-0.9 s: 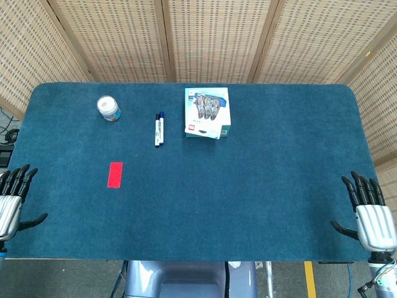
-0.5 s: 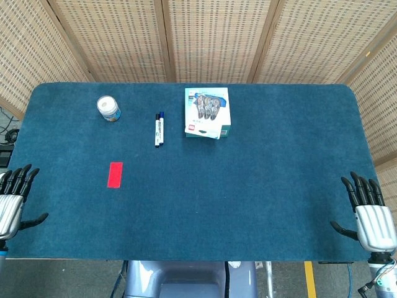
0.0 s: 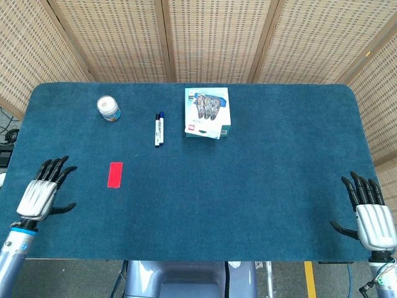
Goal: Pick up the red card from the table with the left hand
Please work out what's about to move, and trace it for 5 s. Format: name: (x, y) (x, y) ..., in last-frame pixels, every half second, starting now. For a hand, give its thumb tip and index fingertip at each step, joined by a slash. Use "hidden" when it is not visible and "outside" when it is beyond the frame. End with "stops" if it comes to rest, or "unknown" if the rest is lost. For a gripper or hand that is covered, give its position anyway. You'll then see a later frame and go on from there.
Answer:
left robot hand: (76, 204)/(77, 168) (99, 197)/(103, 173) (111, 194)/(114, 175) (113, 192)/(115, 175) (113, 190)/(114, 174) (113, 187)/(114, 172) (113, 181)/(115, 165) (108, 182)/(111, 165) (107, 183)/(111, 169) (110, 187)/(112, 177) (112, 189)/(113, 182)

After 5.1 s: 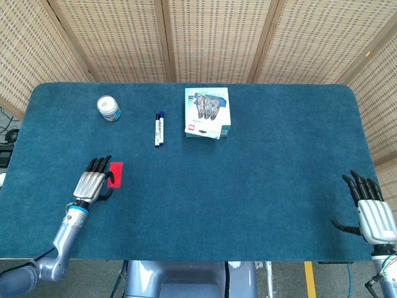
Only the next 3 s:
red card: (115, 174) (115, 174) (115, 175) (115, 173) (114, 164) (101, 119) (69, 169)
left robot hand: (112, 189)/(114, 183) (112, 188)/(114, 183) (112, 188)/(113, 185) (111, 182)/(112, 180) (107, 160)/(107, 157) (91, 117)/(91, 115) (59, 167)/(47, 123)

